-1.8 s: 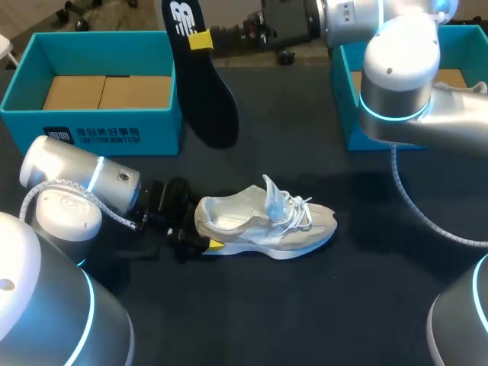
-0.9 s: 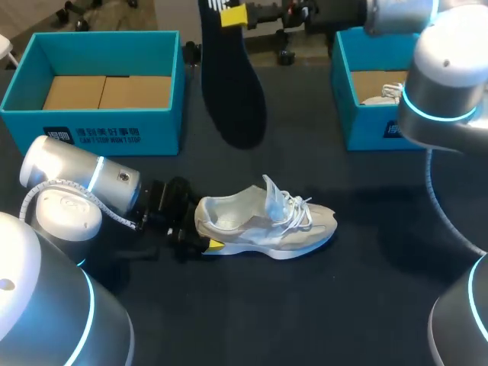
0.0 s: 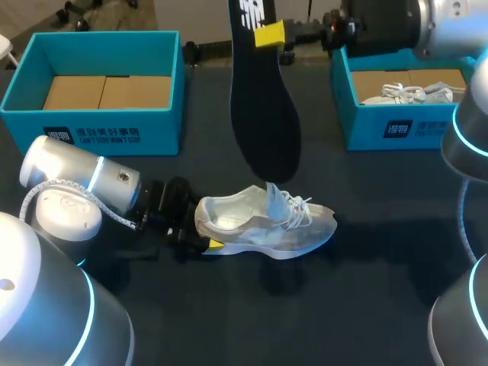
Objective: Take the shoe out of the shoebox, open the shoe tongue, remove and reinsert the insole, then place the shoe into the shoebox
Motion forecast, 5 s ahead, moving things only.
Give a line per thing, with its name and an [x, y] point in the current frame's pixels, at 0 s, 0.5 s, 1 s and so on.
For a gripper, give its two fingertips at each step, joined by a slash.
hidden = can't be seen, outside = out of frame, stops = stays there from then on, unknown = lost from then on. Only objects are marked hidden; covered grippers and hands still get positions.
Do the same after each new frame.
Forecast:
black and blue insole: [264, 88] [278, 105] [286, 122] [288, 131] [289, 134] stops
robot's left gripper: [226, 216]/[223, 245] [226, 216]/[223, 245] [226, 216]/[223, 245] [226, 216]/[223, 245] [226, 216]/[223, 245] [226, 216]/[223, 245] [224, 216]/[221, 247] [215, 213]/[212, 246] [207, 209]/[206, 242] [206, 207]/[205, 239] [205, 202]/[206, 235]
robot's right gripper: [255, 39]/[255, 40] [271, 65]/[271, 65] [278, 83]/[278, 84] [280, 93]/[281, 93] stops

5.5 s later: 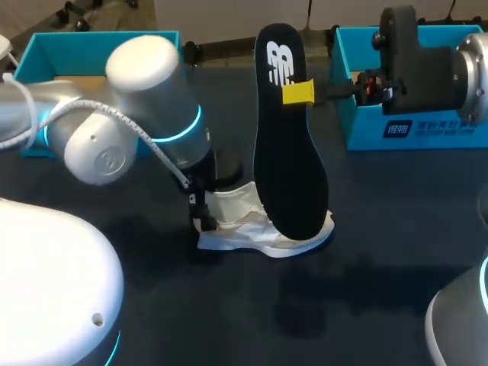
white and beige sneaker: [262, 220] [262, 220] [262, 220] [262, 220] [262, 220] [262, 220] [262, 220] [262, 220] [260, 218] [258, 216] [254, 213]
robot's left gripper: [212, 195]/[214, 228] [211, 185]/[211, 220] [207, 178]/[208, 213] [205, 178]/[206, 213] [221, 161]/[222, 197] [239, 161]/[238, 194] [251, 182]/[250, 213] [253, 193]/[252, 209] [249, 195]/[249, 209] [248, 202]/[247, 203] [248, 195]/[247, 196]

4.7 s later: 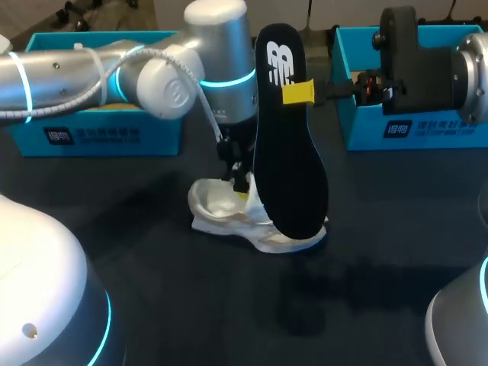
white and beige sneaker: [258, 215] [251, 212] [244, 207] [245, 206] [256, 208] [263, 217] [261, 226] [260, 233] stops
black and blue insole: [290, 136] [290, 136] [290, 136] [290, 136] [290, 136] [290, 136] [290, 136] [290, 136] [290, 136] [292, 130] [317, 119]
robot's left gripper: [247, 198]/[246, 199] [249, 194]/[248, 194] [248, 190]/[246, 190] [251, 188]/[249, 187] [268, 193]/[266, 192] [274, 203]/[272, 203] [271, 215]/[270, 215] [277, 223]/[266, 221] [297, 207]/[260, 200] [310, 175]/[269, 173] [303, 149]/[259, 151]
robot's right gripper: [283, 96]/[283, 97] [283, 96]/[283, 97] [283, 96]/[283, 97] [283, 96]/[283, 97] [283, 96]/[283, 97] [283, 96]/[283, 97] [283, 96]/[283, 97] [283, 96]/[283, 97] [283, 96]/[283, 97] [288, 89]/[288, 89] [321, 75]/[321, 75]

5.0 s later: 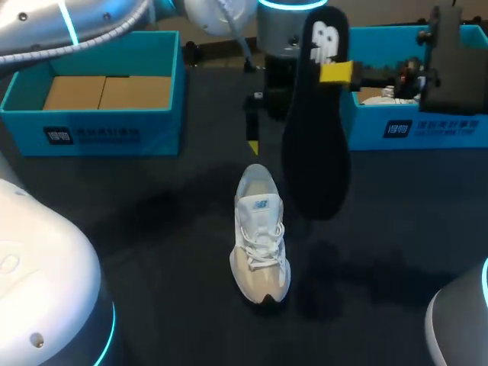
black and blue insole: [317, 119] [362, 128] [367, 135] [358, 133] [357, 132] [356, 130] [342, 120] [325, 108] [315, 102] [311, 102] [305, 103]
robot's left gripper: [303, 149]/[259, 151] [294, 143]/[250, 148] [293, 143]/[249, 149] [296, 129]/[254, 144] [299, 93]/[261, 117] [296, 77]/[267, 108] [291, 77]/[273, 110] [294, 79]/[287, 113] [302, 76]/[300, 110] [309, 90]/[308, 101] [312, 95]/[312, 97]
robot's right gripper: [321, 75]/[321, 75] [364, 83]/[364, 83] [368, 89]/[368, 90] [358, 89]/[358, 89] [358, 87]/[358, 88] [358, 86]/[358, 87] [348, 80]/[348, 81] [329, 67]/[329, 68] [313, 61]/[313, 62] [309, 64]/[309, 65] [310, 63]/[310, 71]

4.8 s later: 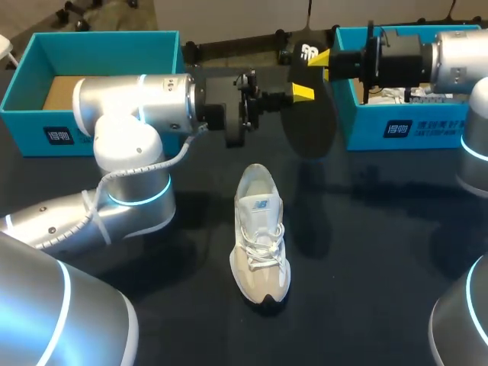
black and blue insole: [309, 101] [299, 104] [288, 107] [280, 111] [276, 114] [272, 118] [272, 114] [274, 104] [272, 99] [271, 107] [272, 118]
robot's left gripper: [313, 96]/[313, 98] [308, 96]/[308, 99] [296, 98]/[296, 101] [281, 105]/[281, 107] [278, 106]/[278, 108] [277, 106]/[277, 109] [276, 110]/[276, 114] [278, 104]/[278, 107] [278, 102]/[278, 104] [276, 107]/[276, 108] [276, 111]/[276, 110]
robot's right gripper: [309, 65]/[309, 66] [313, 59]/[315, 83] [328, 75]/[327, 108] [344, 86]/[341, 118] [349, 86]/[346, 120] stops

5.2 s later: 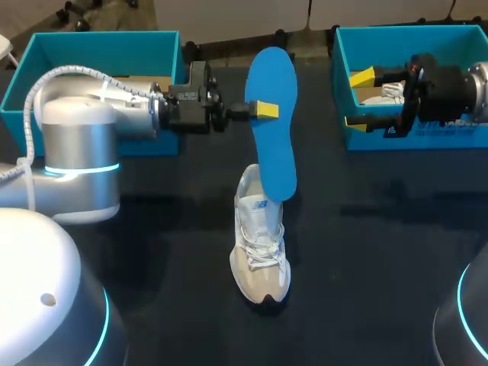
black and blue insole: [272, 122] [273, 132] [275, 137] stops
robot's left gripper: [277, 112]/[278, 111] [278, 120]/[278, 118] [279, 123]/[279, 122] stops
robot's right gripper: [350, 86]/[346, 120] [346, 88]/[347, 121] [332, 80]/[348, 112] [317, 85]/[345, 113] [294, 92]/[332, 112] [276, 92]/[320, 105] [265, 98]/[312, 105] [255, 106]/[302, 110] [255, 105]/[302, 109] [276, 98]/[323, 106] [297, 92]/[341, 104]

